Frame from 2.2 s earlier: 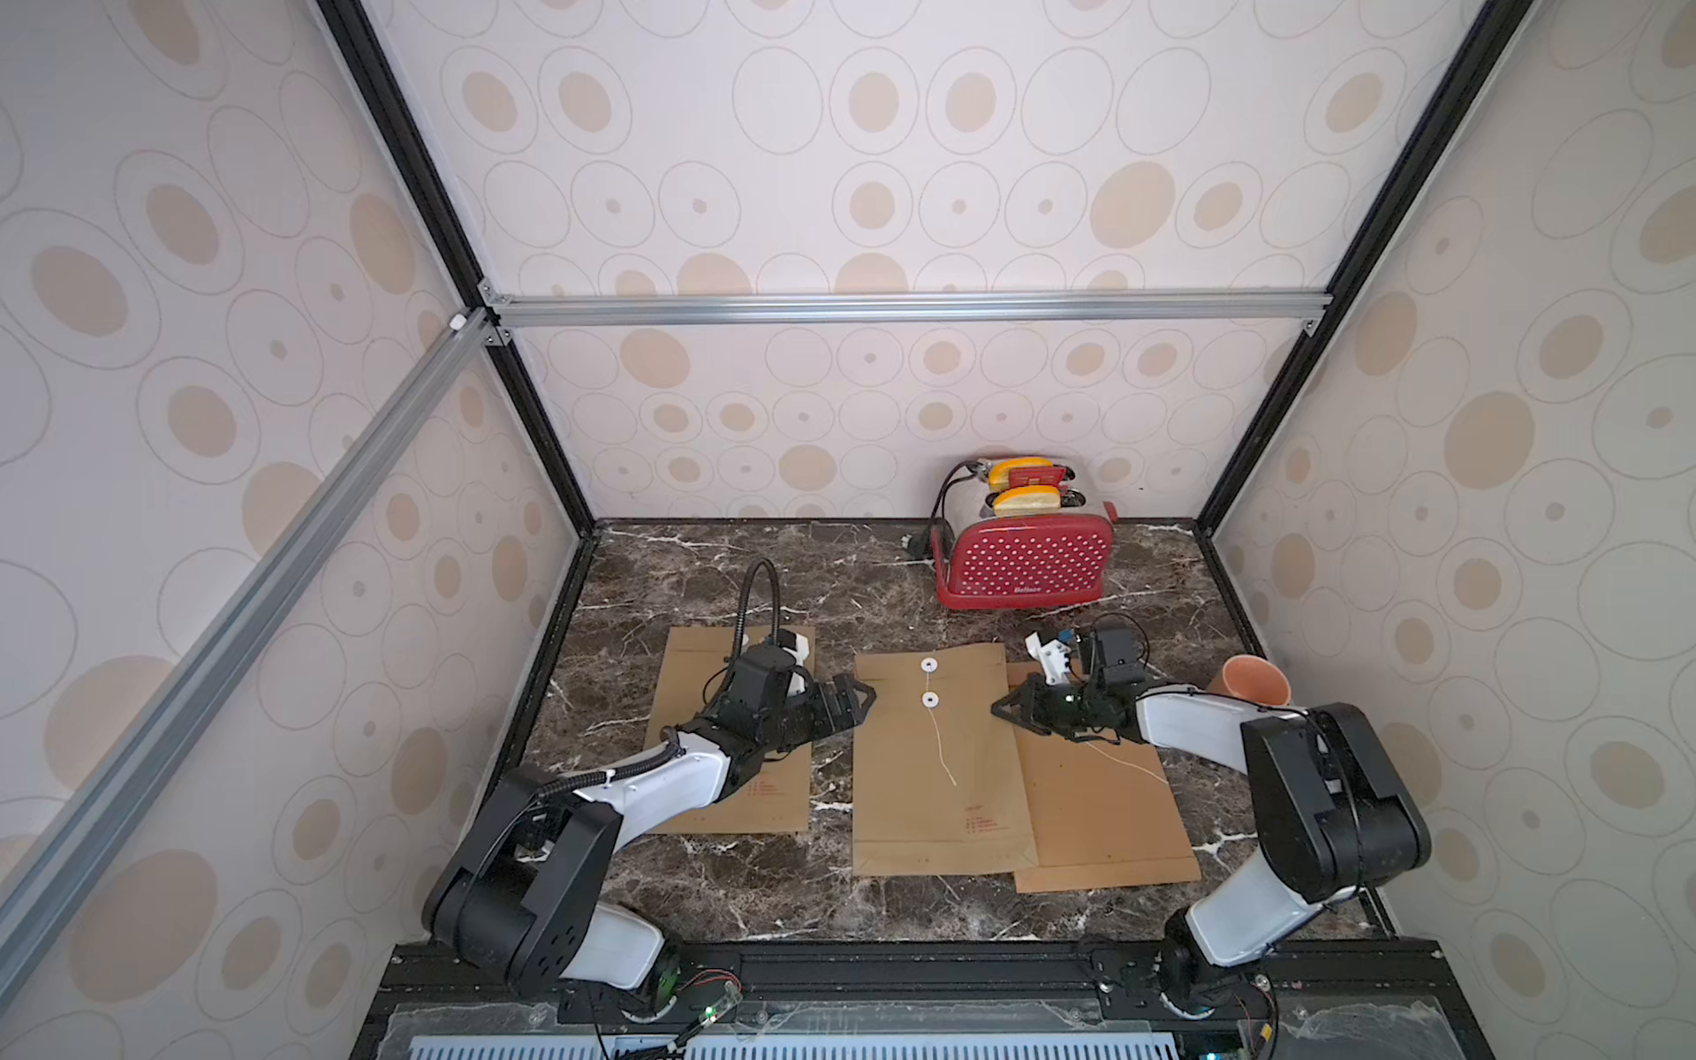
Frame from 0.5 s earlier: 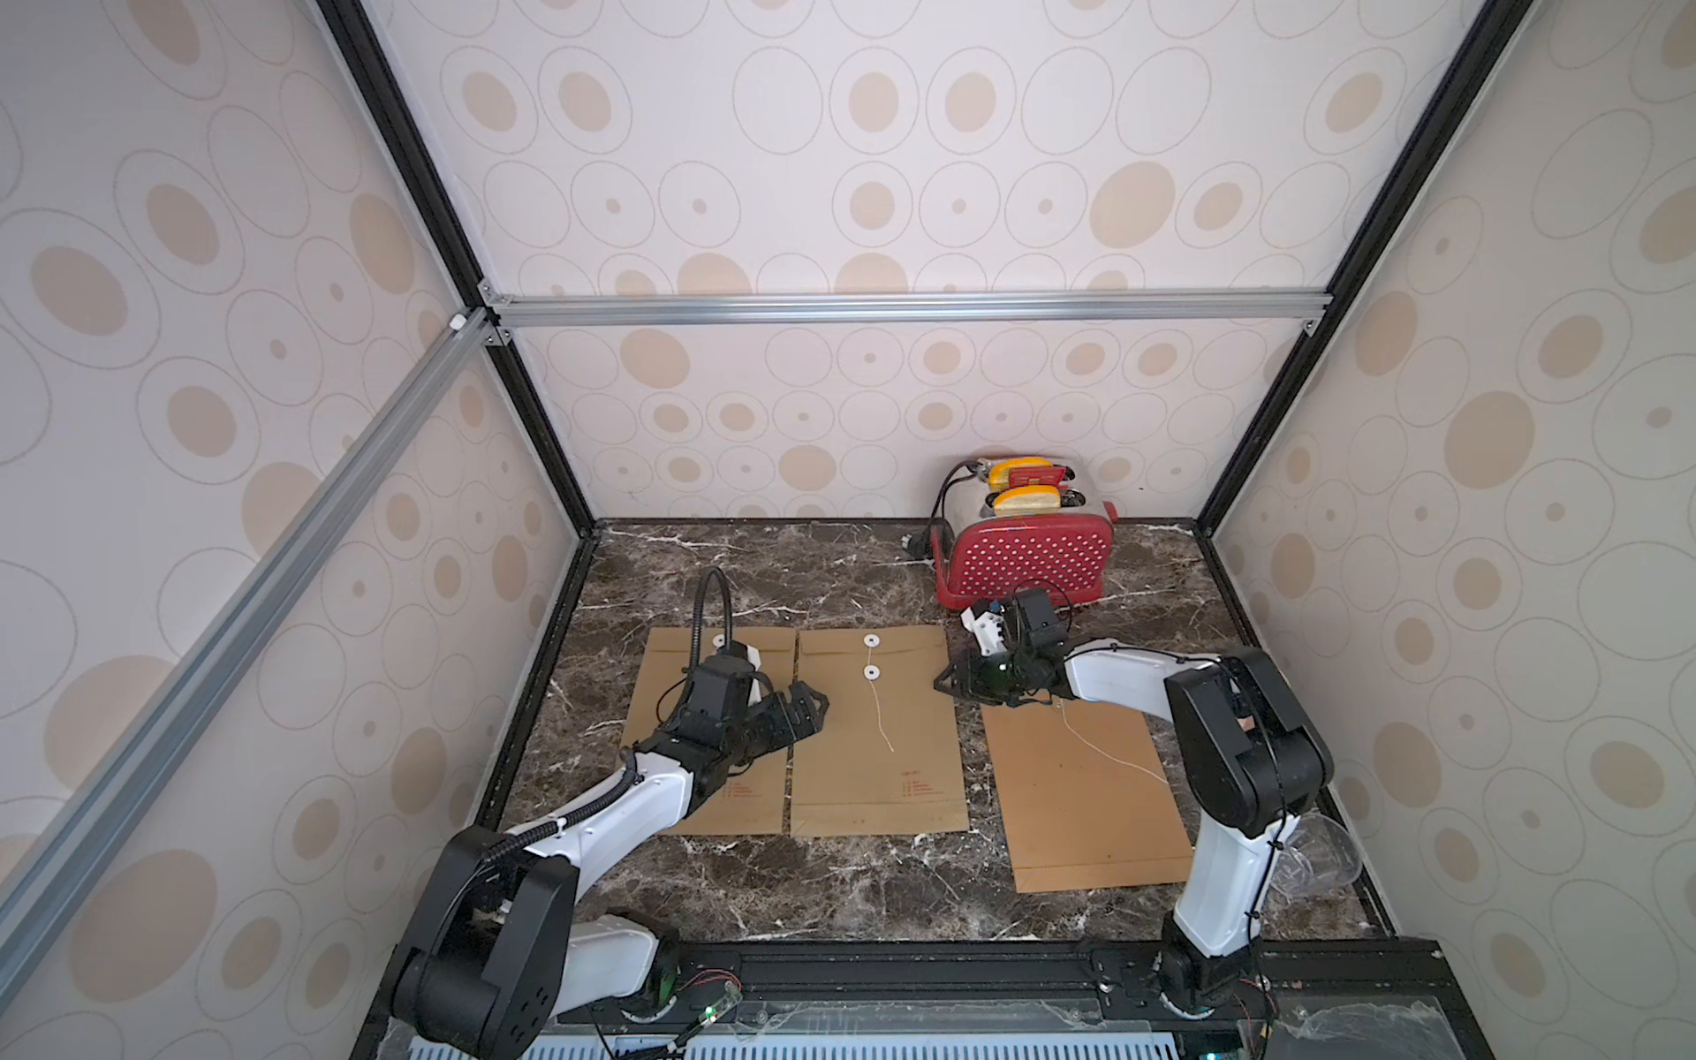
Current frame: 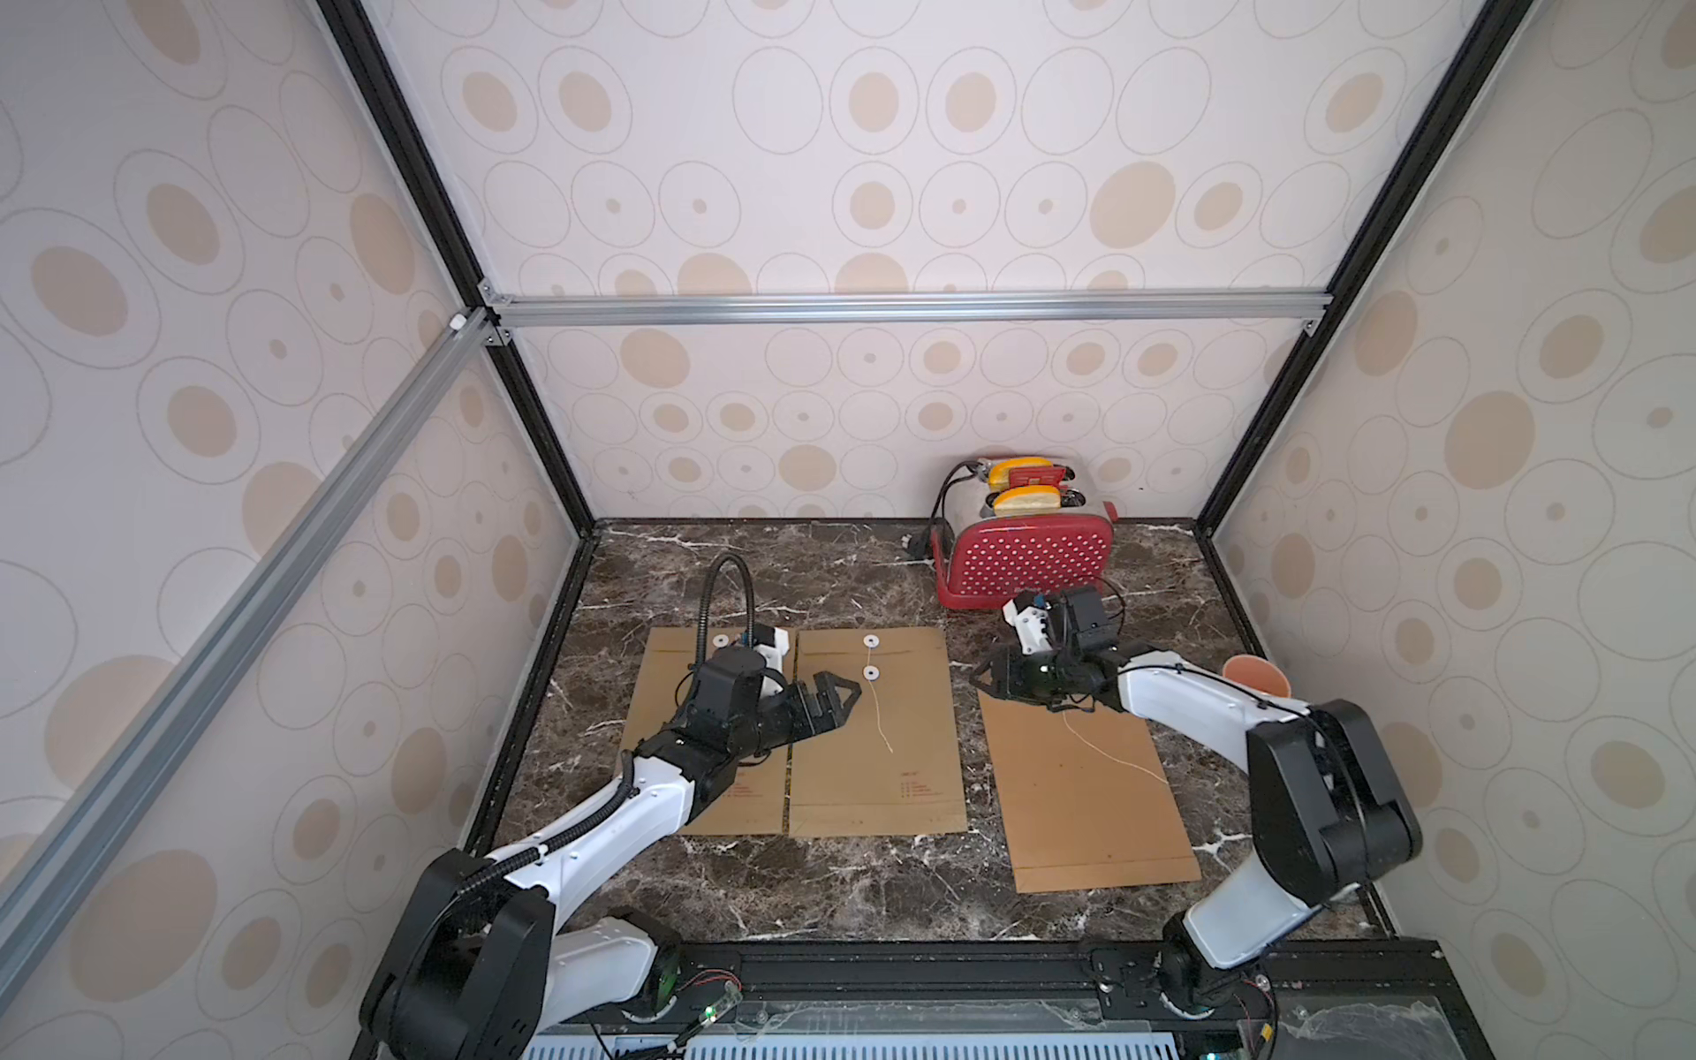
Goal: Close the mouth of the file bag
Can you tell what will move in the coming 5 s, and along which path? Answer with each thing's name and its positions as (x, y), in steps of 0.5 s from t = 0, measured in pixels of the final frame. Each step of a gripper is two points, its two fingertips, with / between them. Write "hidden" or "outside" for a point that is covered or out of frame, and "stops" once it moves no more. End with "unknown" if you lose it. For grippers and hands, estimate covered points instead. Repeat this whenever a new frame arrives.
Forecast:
orange-brown file bag with string: (1078, 771) (1078, 771) (1071, 763) (1072, 752) (1073, 742) (1074, 739) (1076, 739) (1078, 725) (1080, 707) (1043, 671) (989, 632)
robot's left gripper: (808, 709)/(858, 690) (913, 698)/(962, 689) (953, 720)/(1003, 710) (970, 722)/(1012, 711) (981, 730)/(1027, 718) (993, 727)/(1031, 716) (1000, 728)/(1021, 720) (1008, 728)/(1010, 727) (1022, 702)/(1025, 702) (965, 648)/(968, 648) (903, 626)/(905, 626)
robot's right gripper: (969, 681)/(991, 685) (1033, 786)/(1058, 794) (1035, 792)/(1057, 801) (1055, 780)/(1078, 790) (1069, 768)/(1090, 780) (1067, 766)/(1086, 777) (1066, 766)/(1085, 776) (1066, 766)/(1085, 777) (1105, 710)/(1125, 721) (1135, 632)/(1158, 640) (1118, 567)/(1132, 572)

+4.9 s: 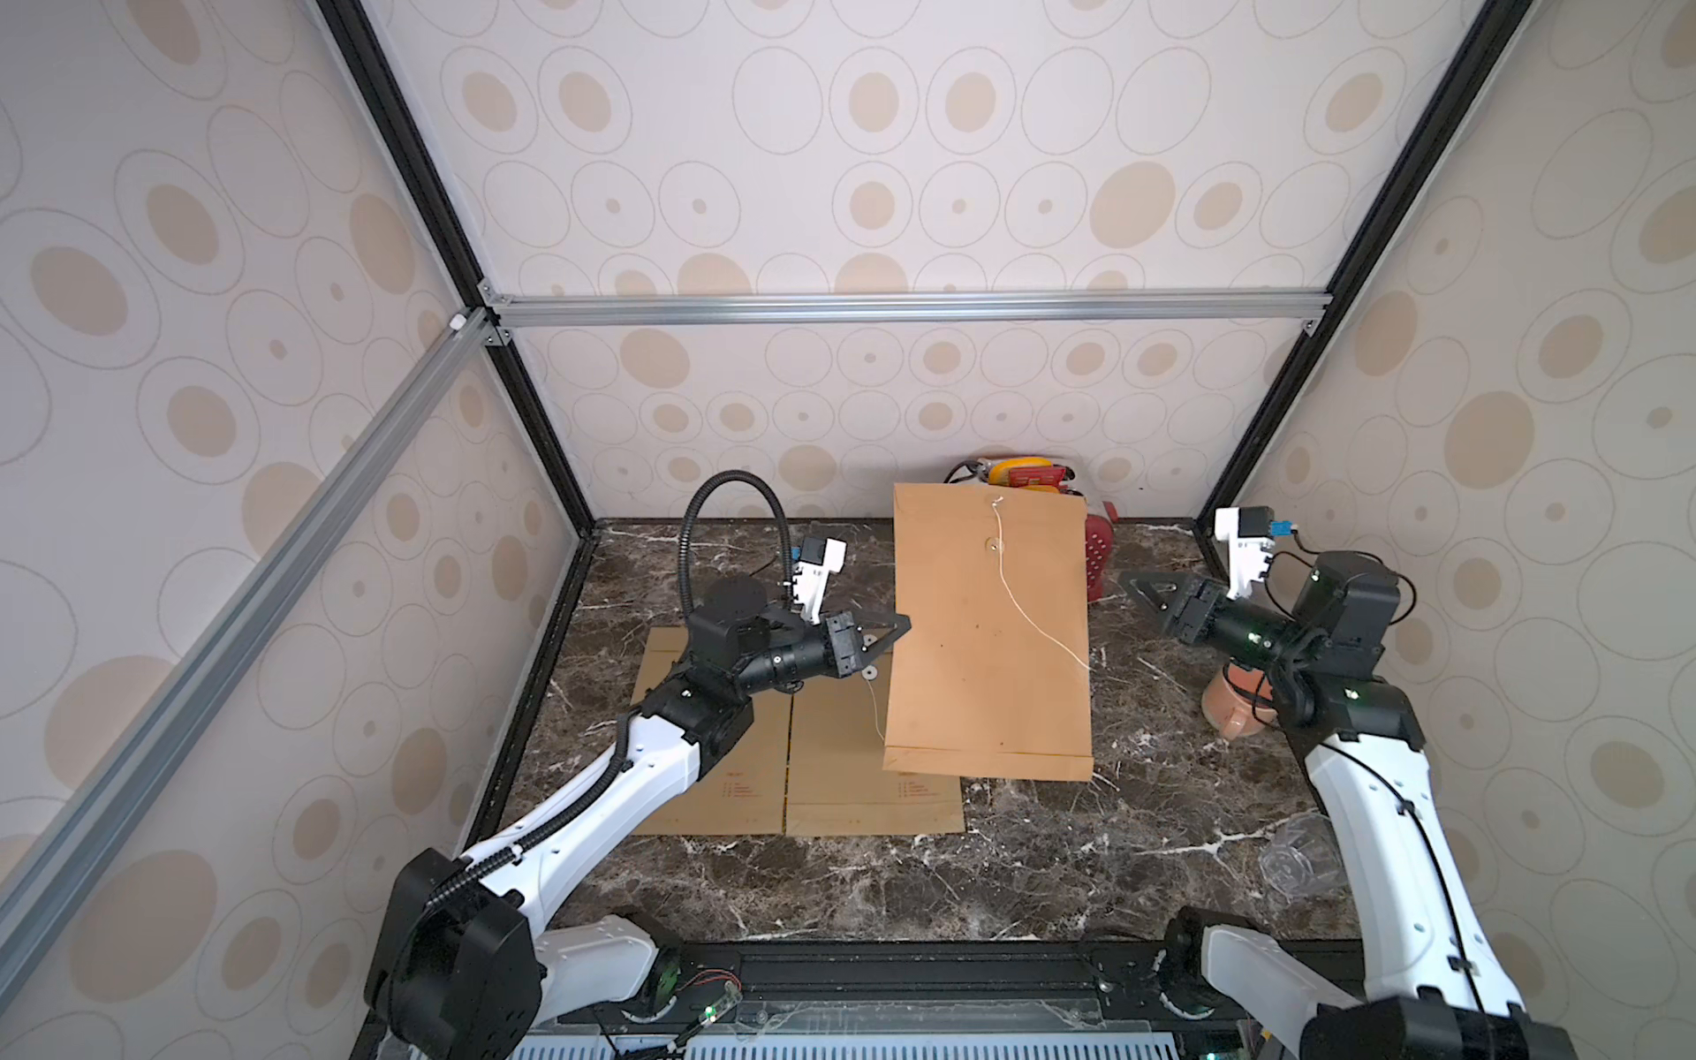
orange-brown file bag with string: (988, 631) (990, 639) (993, 643) (993, 644) (991, 644) (1019, 601) (1010, 592) (984, 601) (959, 610) (952, 612) (924, 582)
robot's left gripper: (906, 623)/(908, 623) (904, 629)/(905, 630) (903, 632)/(904, 633) (901, 633)/(902, 633) (900, 637)/(902, 638) (840, 606)/(872, 613) (855, 565)/(881, 573) (868, 550)/(877, 557) (873, 555)/(874, 557) (873, 561)/(874, 562) (867, 547)/(868, 548)
robot's right gripper: (1123, 575)/(1140, 580) (1111, 547)/(1117, 552) (1091, 560)/(1095, 567) (1082, 563)/(1083, 568) (1073, 566)/(1072, 566) (1088, 541)/(1088, 541) (1072, 531)/(1072, 531) (1050, 516)/(1049, 516) (1044, 518)/(1044, 519) (1041, 526)/(1039, 528) (1078, 535)/(1084, 533)

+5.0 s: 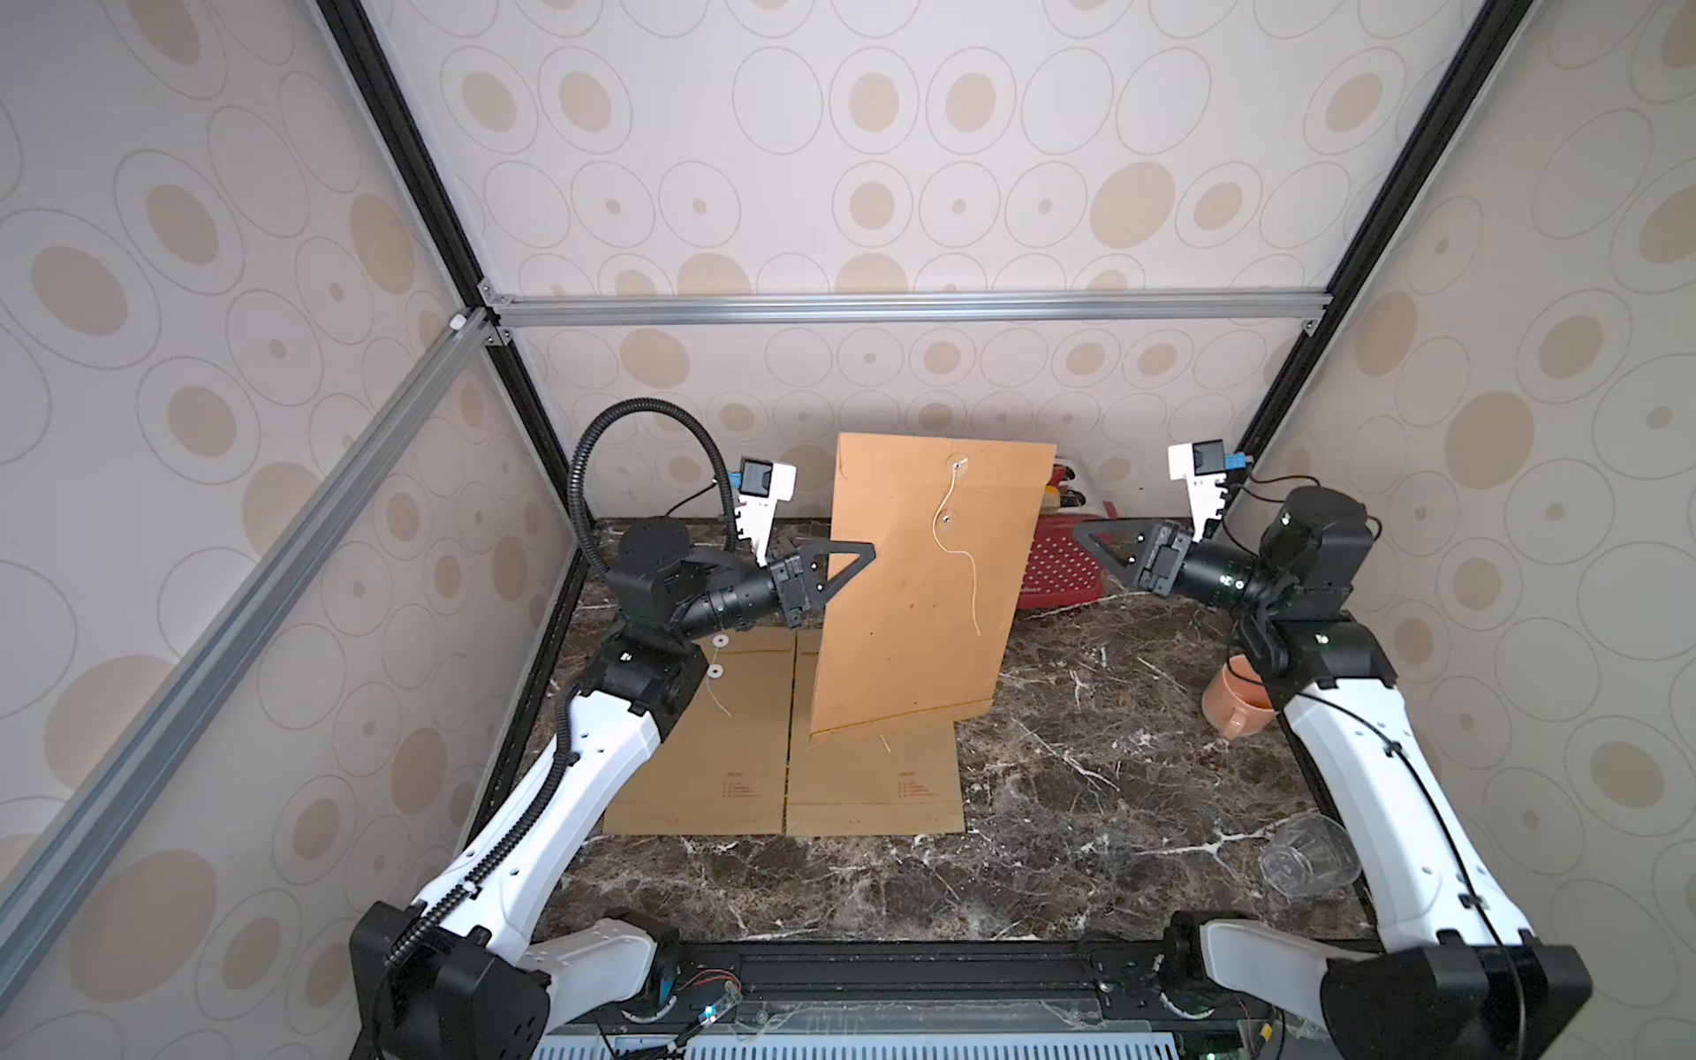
orange-brown file bag with string: (925, 580) (912, 599) (909, 610) (908, 613) (907, 614) (908, 611) (908, 608) (909, 606) (909, 604) (912, 595) (919, 588)
robot's left gripper: (867, 547)/(869, 549) (859, 573)/(862, 576) (862, 597)/(864, 601) (863, 598)/(865, 602) (863, 596)/(865, 600) (862, 592)/(865, 596) (861, 590)/(864, 594) (860, 589)/(863, 593) (860, 589)/(862, 593) (861, 582)/(864, 585) (861, 572)/(864, 575)
robot's right gripper: (1075, 528)/(1081, 528) (1020, 627)/(1039, 594) (949, 639)/(966, 603) (939, 619)/(957, 583) (908, 634)/(921, 601) (906, 648)/(917, 621) (907, 655)/(916, 632) (908, 666)/(915, 649) (911, 670)/(915, 660) (913, 668)/(914, 666) (897, 659)/(898, 657)

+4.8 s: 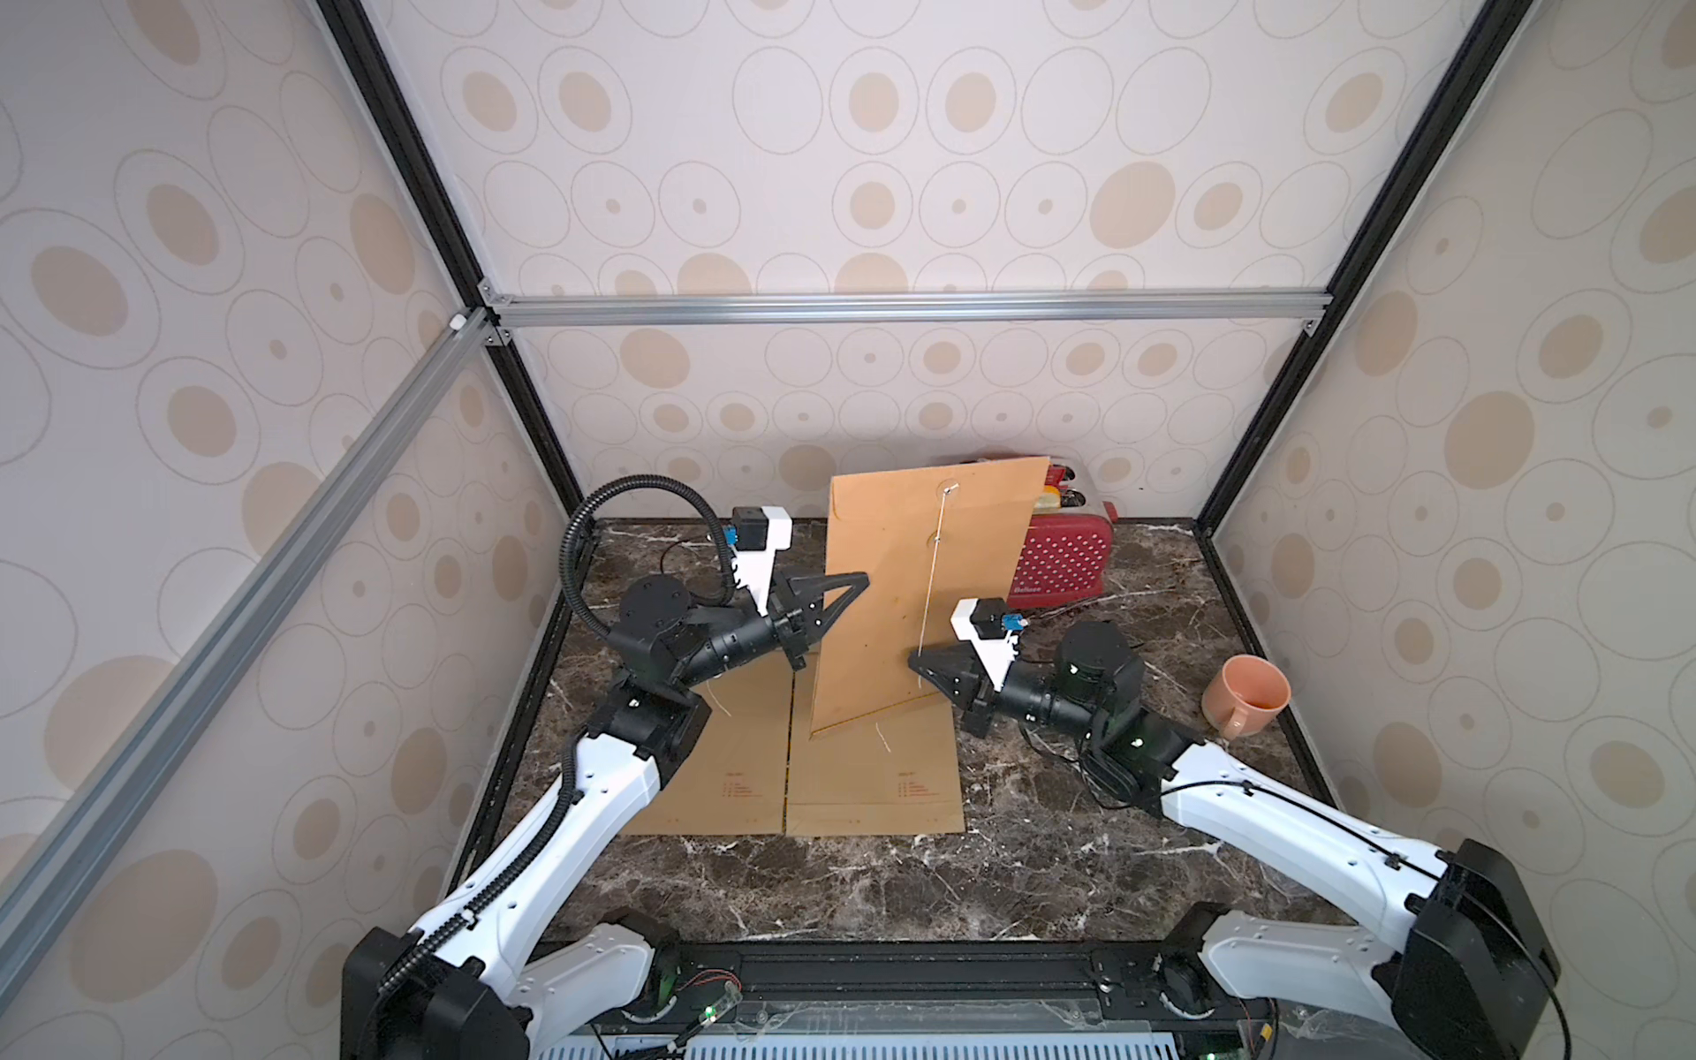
robot's right gripper: (910, 660)/(910, 658) (886, 659)/(888, 657) (885, 655)/(886, 653) (924, 639)/(925, 637) (889, 650)/(890, 649) (878, 654)/(879, 652) (907, 637)/(908, 636) (954, 629)/(955, 628) (1036, 577)/(1038, 576) (1057, 562)/(1059, 562) (1050, 512)/(1051, 511)

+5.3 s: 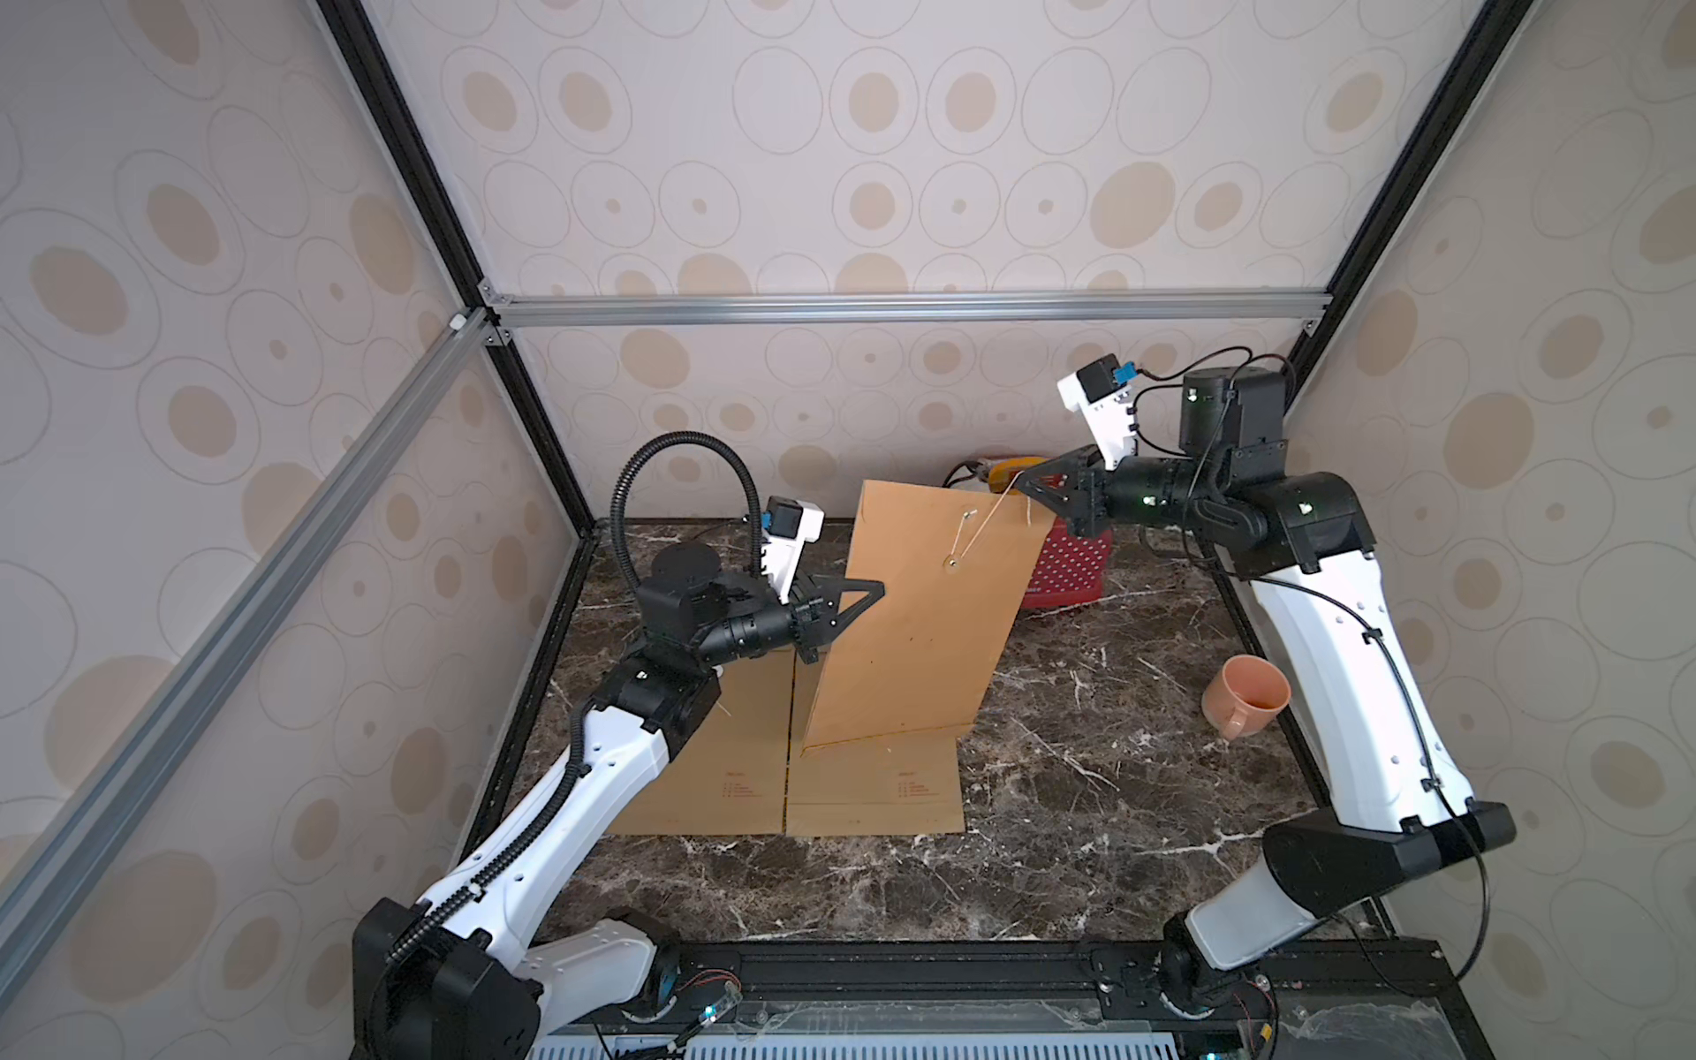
robot's right gripper: (1018, 480)/(1019, 480) (955, 498)/(957, 497) (905, 534)/(906, 532) (914, 580)/(915, 579) (958, 611)/(960, 610) (966, 623)/(968, 622) (968, 634)/(970, 633) (921, 635)/(922, 635) (949, 630)/(950, 629) (1035, 588)/(1036, 588) (1043, 576)/(1044, 576)

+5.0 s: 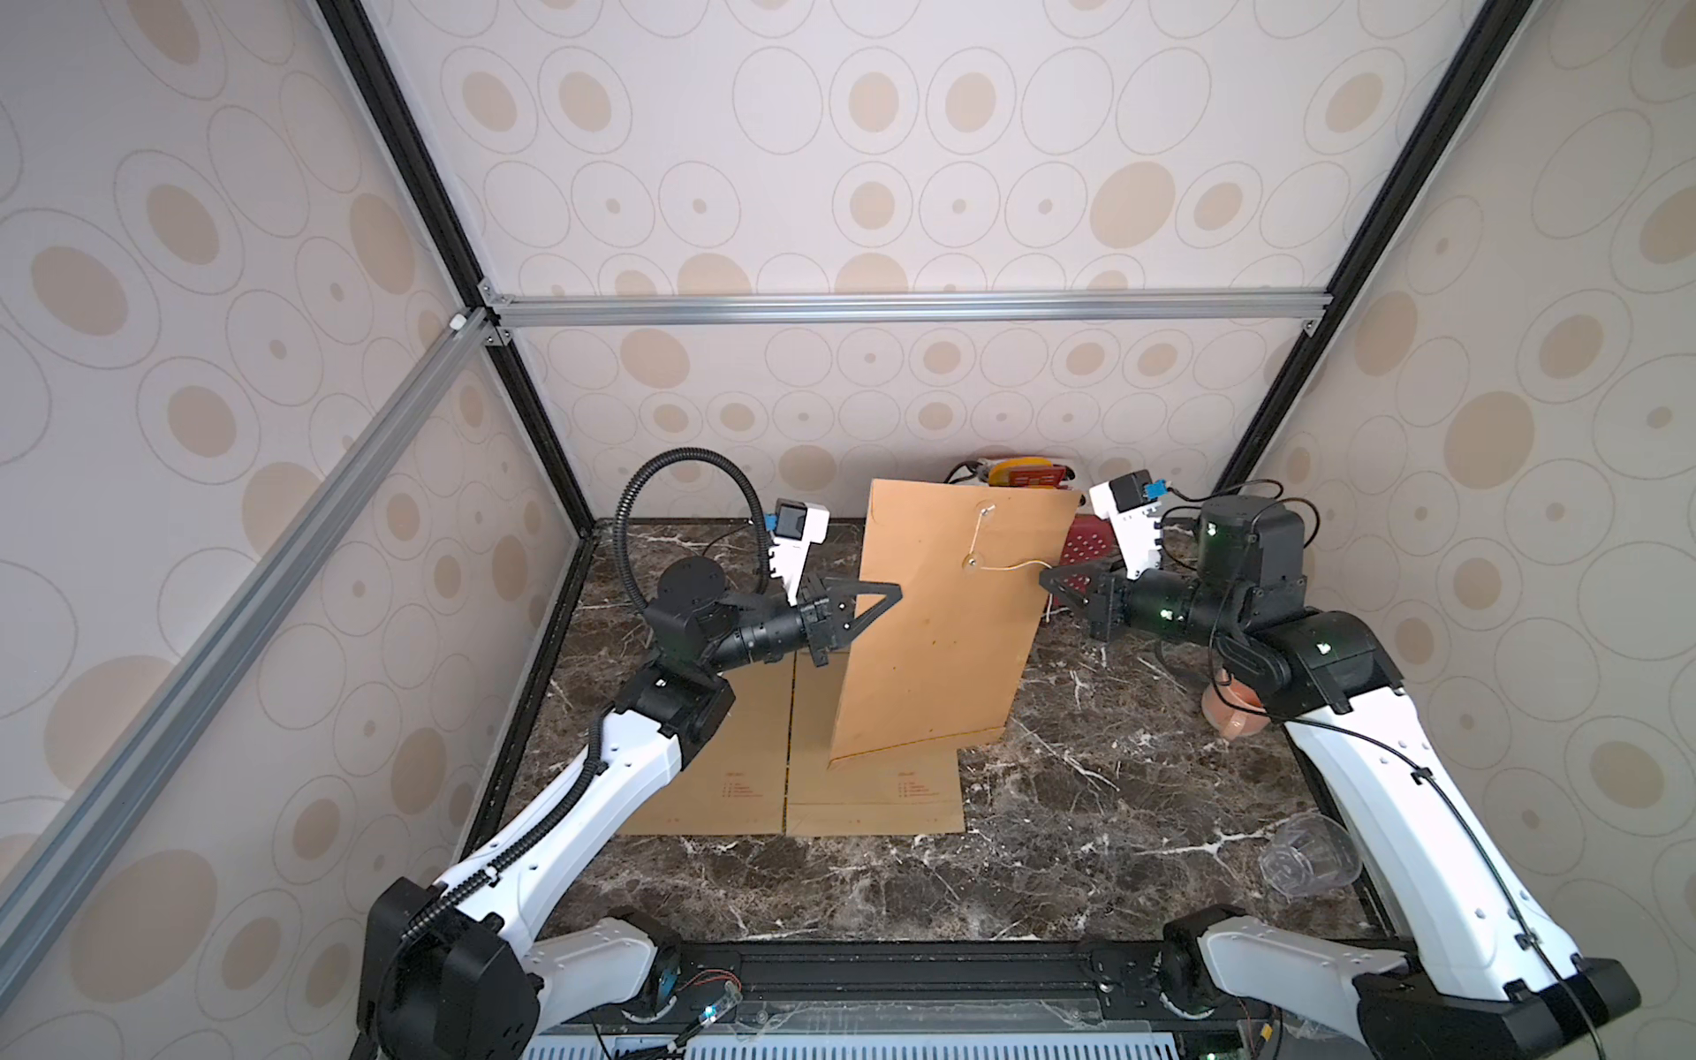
robot's right gripper: (1043, 576)/(1044, 576) (1031, 524)/(1033, 523) (1015, 525)/(1016, 525) (940, 539)/(941, 537) (939, 567)/(941, 566) (960, 592)/(961, 591) (970, 601)/(972, 601) (979, 610)/(981, 610) (999, 606)/(1001, 605) (1021, 550)/(1022, 550) (996, 530)/(998, 529)

